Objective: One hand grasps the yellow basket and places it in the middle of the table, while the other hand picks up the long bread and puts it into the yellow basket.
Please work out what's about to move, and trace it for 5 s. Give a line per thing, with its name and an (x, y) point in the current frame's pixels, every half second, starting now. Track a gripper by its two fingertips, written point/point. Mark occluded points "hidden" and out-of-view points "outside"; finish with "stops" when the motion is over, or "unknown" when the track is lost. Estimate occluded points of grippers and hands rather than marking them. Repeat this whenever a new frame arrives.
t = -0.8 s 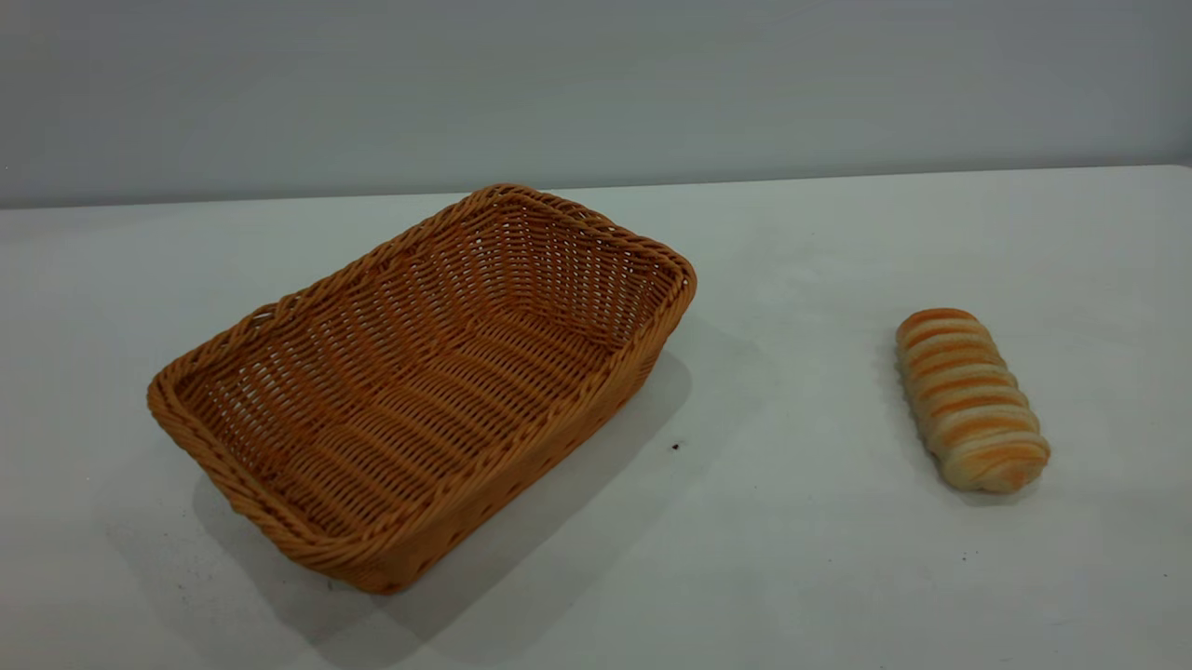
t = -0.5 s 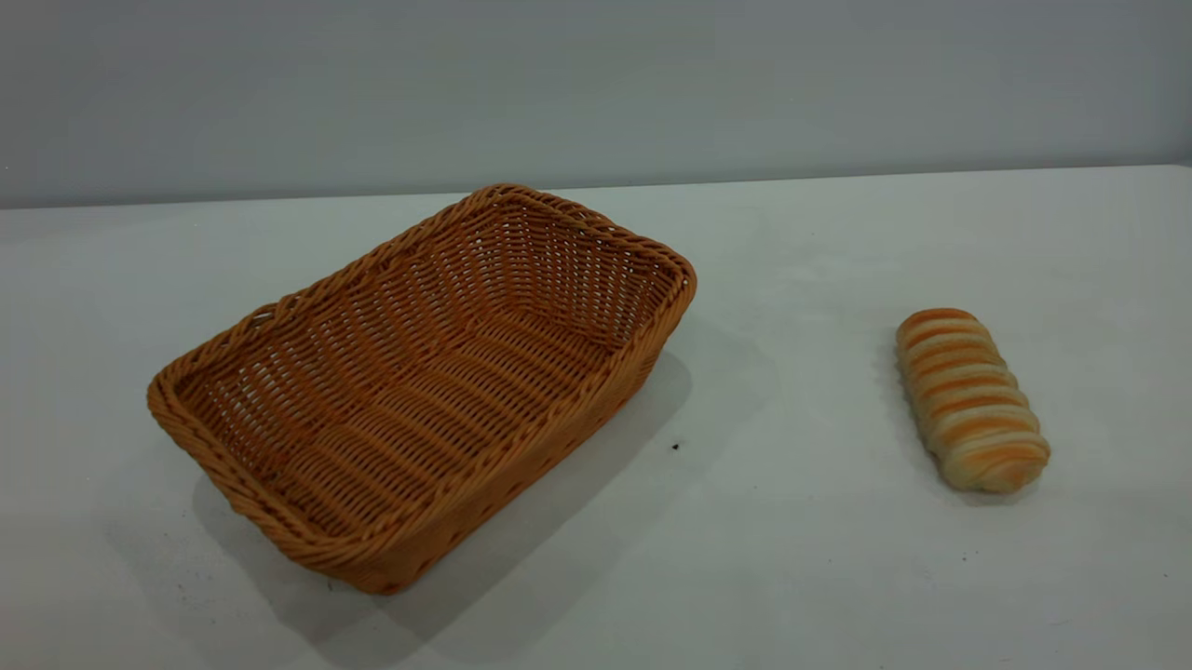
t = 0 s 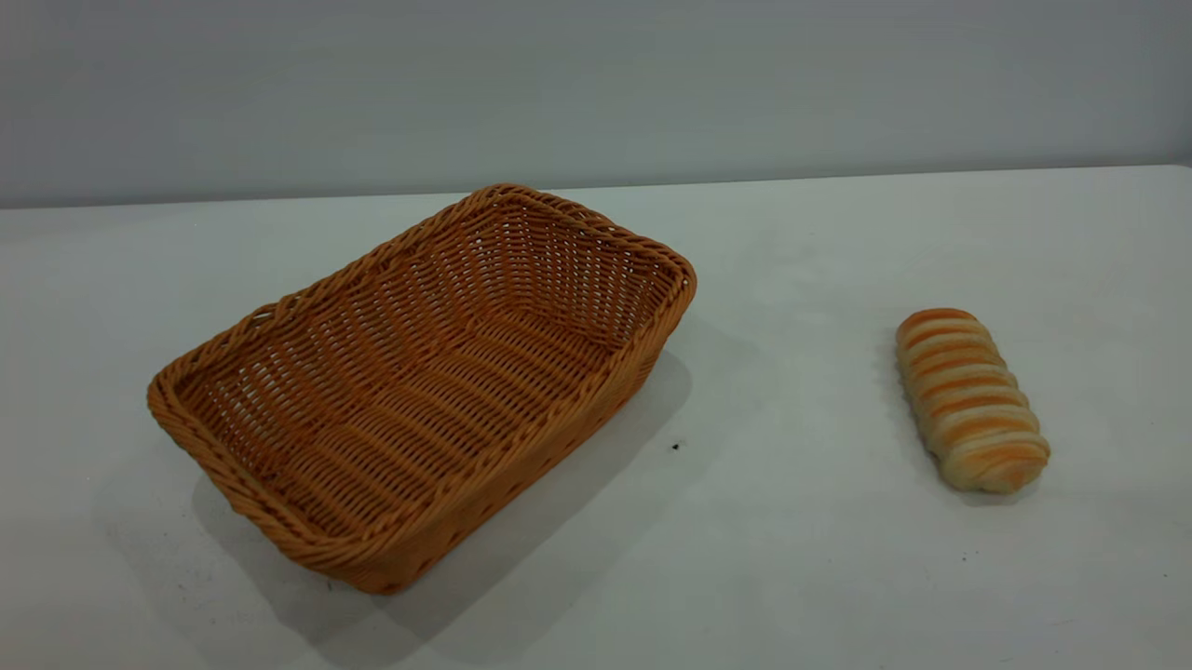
woven wicker basket: (425, 387) (425, 387) (425, 387) (425, 387) (425, 387) (447, 371) (484, 345) (521, 318) (545, 328) (566, 347) (581, 361)
long striped bread: (970, 400) (970, 400) (970, 400) (970, 400) (970, 400) (970, 400) (970, 400) (970, 400) (970, 397) (970, 394) (947, 388)
left gripper: outside outside outside outside (108, 458)/(201, 402) (141, 440)/(226, 394) (195, 411)/(268, 382) (250, 382)/(310, 369) (280, 345)/(345, 333) (304, 307)/(377, 291) (322, 277)/(402, 259)
right gripper: outside outside outside outside (927, 134)/(1011, 134) (949, 144)/(1033, 146) (986, 162)/(1070, 166) (1023, 179)/(1106, 186) (1004, 248)/(1058, 235) (971, 329)/(989, 291) (931, 371)/(928, 319)

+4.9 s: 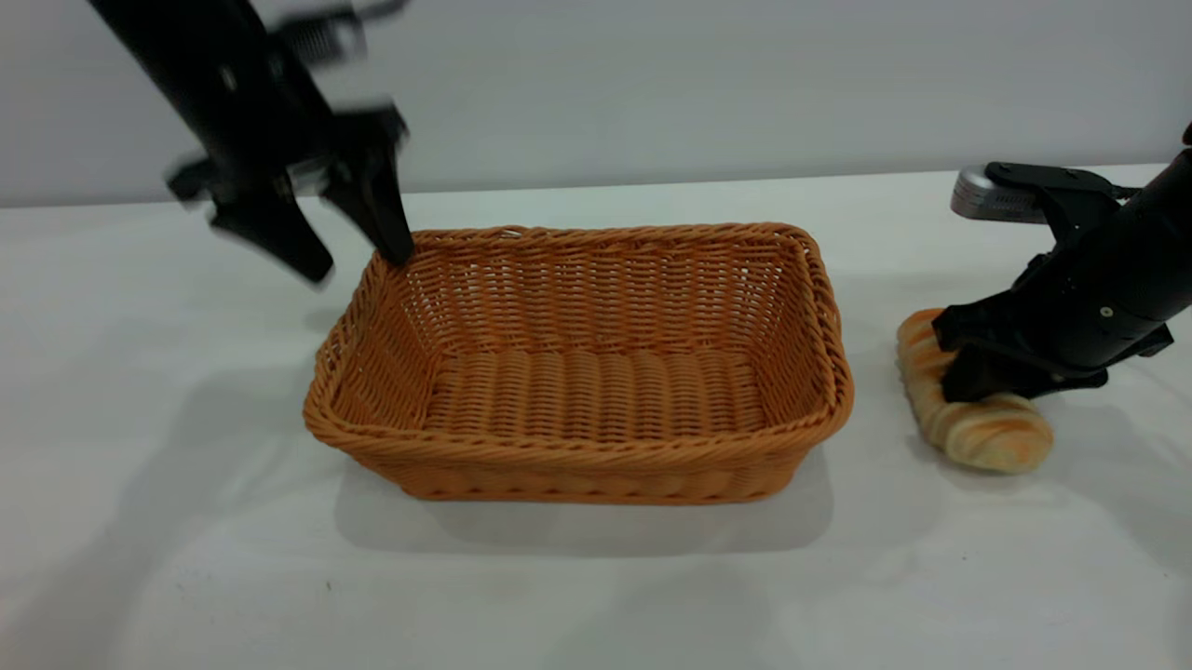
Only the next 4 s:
long striped bread: (970, 391) (874, 379) (778, 368) (682, 356) (643, 383) stops
right gripper: (946, 391)/(937, 333) (882, 309)/(902, 273) (819, 227)/(867, 213) (755, 145)/(832, 153) outside outside outside outside outside

